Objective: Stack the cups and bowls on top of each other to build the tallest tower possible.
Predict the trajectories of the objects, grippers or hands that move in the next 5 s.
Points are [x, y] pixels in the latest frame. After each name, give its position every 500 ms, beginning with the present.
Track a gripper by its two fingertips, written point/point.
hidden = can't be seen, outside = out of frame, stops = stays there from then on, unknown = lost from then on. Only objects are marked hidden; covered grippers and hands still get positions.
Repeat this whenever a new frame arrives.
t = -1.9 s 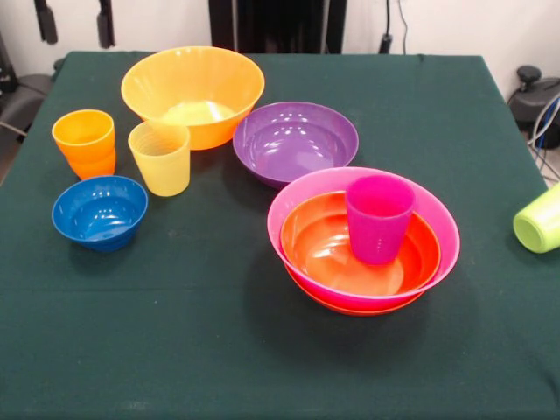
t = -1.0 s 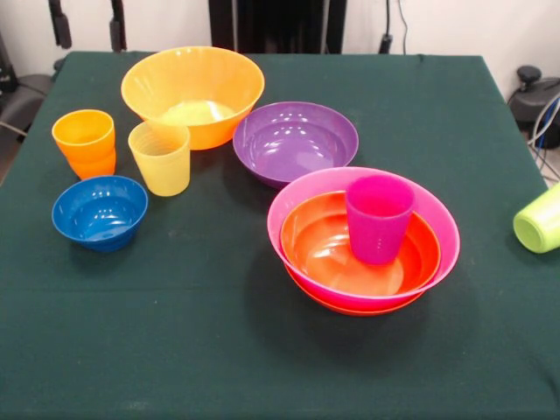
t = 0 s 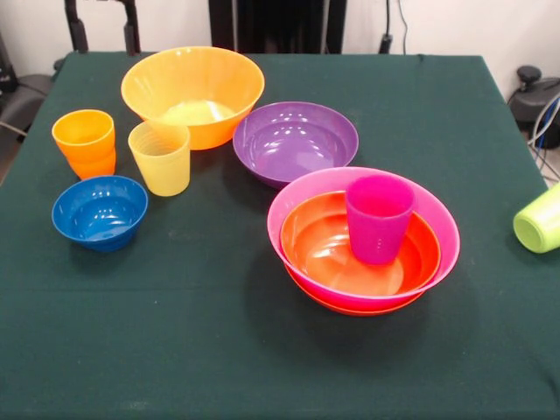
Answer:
yellow cup: [161, 157] [161, 157] [161, 157] [161, 157] [161, 157] [162, 157] [171, 150] [177, 146] [166, 114] [210, 44] [283, 13]
large light orange bowl: [193, 96] [193, 96] [193, 96] [193, 96] [193, 96] [193, 96] [194, 76] [194, 65] stops
gripper: [130, 52]/[92, 50] [129, 69]/[93, 68] [138, 102]/[104, 101] [155, 127]/[123, 127] [166, 140]/[135, 141] [175, 148]/[145, 149] [158, 153]/[158, 153] [158, 153]/[158, 153] [146, 130]/[146, 130] [168, 62]/[168, 62] [242, 15]/[242, 15]

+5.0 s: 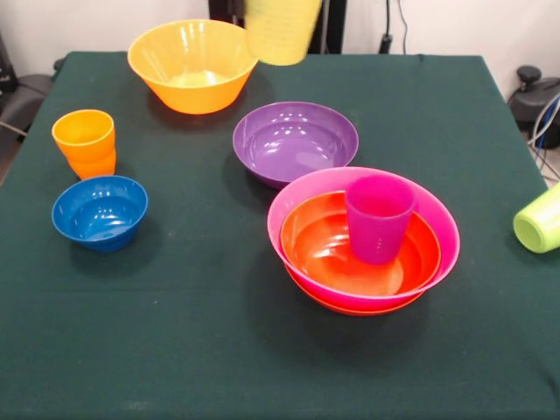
yellow cup: [283, 13] [331, 23] [328, 36] [338, 43] [369, 35] [410, 20] [420, 26] [397, 37] [352, 48] [332, 66] [345, 75]
gripper: [256, 14]/[256, 14] [301, 27]/[301, 27] [299, 43]/[299, 43] [304, 53]/[304, 53] [341, 36]/[341, 36] [380, 24]/[380, 24] [388, 31]/[388, 31] [371, 46]/[371, 46] [315, 54]/[315, 54] [300, 74]/[300, 74] [314, 83]/[314, 83]

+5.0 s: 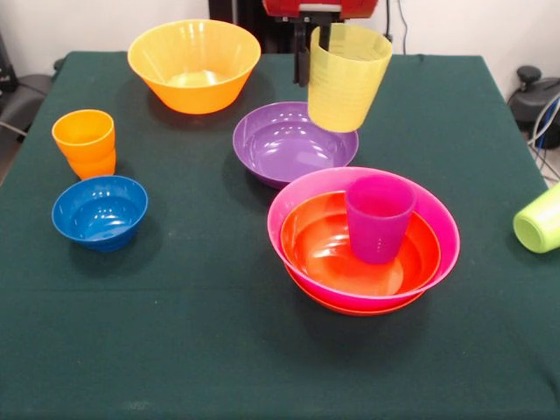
yellow cup: [347, 76] [362, 86] [373, 92] [376, 100] [372, 108] [374, 112] [408, 115] [454, 127] [452, 143] [433, 130] [413, 116]
gripper: [315, 84]/[315, 84] [330, 93]/[330, 93] [340, 99]/[340, 99] [348, 108]/[348, 108] [340, 118]/[340, 118] [338, 122]/[338, 122] [374, 122]/[374, 122] [422, 136]/[422, 136] [423, 156]/[423, 156] [402, 141]/[402, 141] [380, 127]/[380, 127]

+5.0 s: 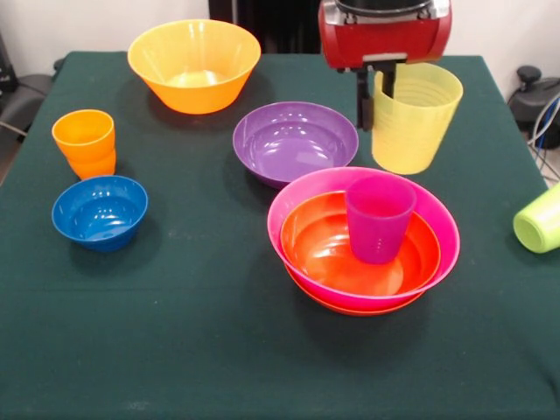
yellow cup: [415, 116] [400, 113] [397, 119] [395, 128] [389, 139] [378, 147] [377, 157] [385, 164] [394, 168] stops
gripper: [382, 130]/[382, 130] [365, 124]/[365, 124] [363, 129]/[363, 129] [361, 138]/[361, 138] [358, 148]/[358, 148] [346, 157]/[346, 157] [342, 164]/[342, 164] [351, 173]/[351, 173] [363, 179]/[363, 179] stops

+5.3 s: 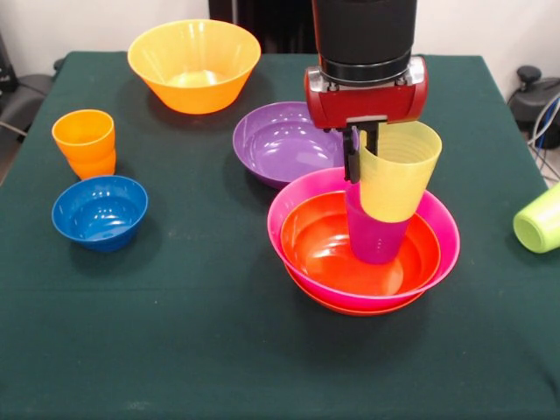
yellow cup: [398, 170] [400, 163] [402, 151] [408, 149] [409, 152] [409, 154] [409, 155] [406, 156] [401, 157] [383, 160] [370, 166]
gripper: [366, 180]/[366, 180] [368, 175]/[368, 175] [369, 161]/[369, 161] [376, 159]/[376, 159] [376, 163]/[376, 163] [376, 164]/[376, 164] [376, 165]/[376, 165] [375, 166]/[375, 166] [369, 167]/[369, 167] [350, 169]/[350, 169] [337, 174]/[337, 174]

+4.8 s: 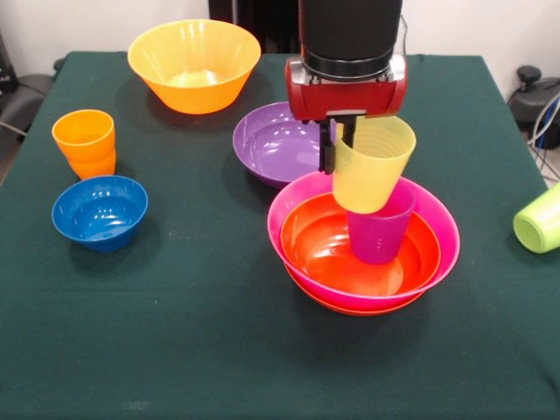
yellow cup: [372, 162] [368, 173] [365, 173] [358, 169] [360, 159] [363, 148] [372, 144] [382, 141] [402, 142] [415, 144] [416, 145]
gripper: [339, 172]/[339, 172] [337, 180]/[337, 180] [334, 180]/[334, 180] [327, 178]/[327, 178] [329, 167]/[329, 167] [331, 155]/[331, 155] [341, 152]/[341, 152] [353, 151]/[353, 151] [371, 152]/[371, 152] [387, 157]/[387, 157] [389, 157]/[389, 157]

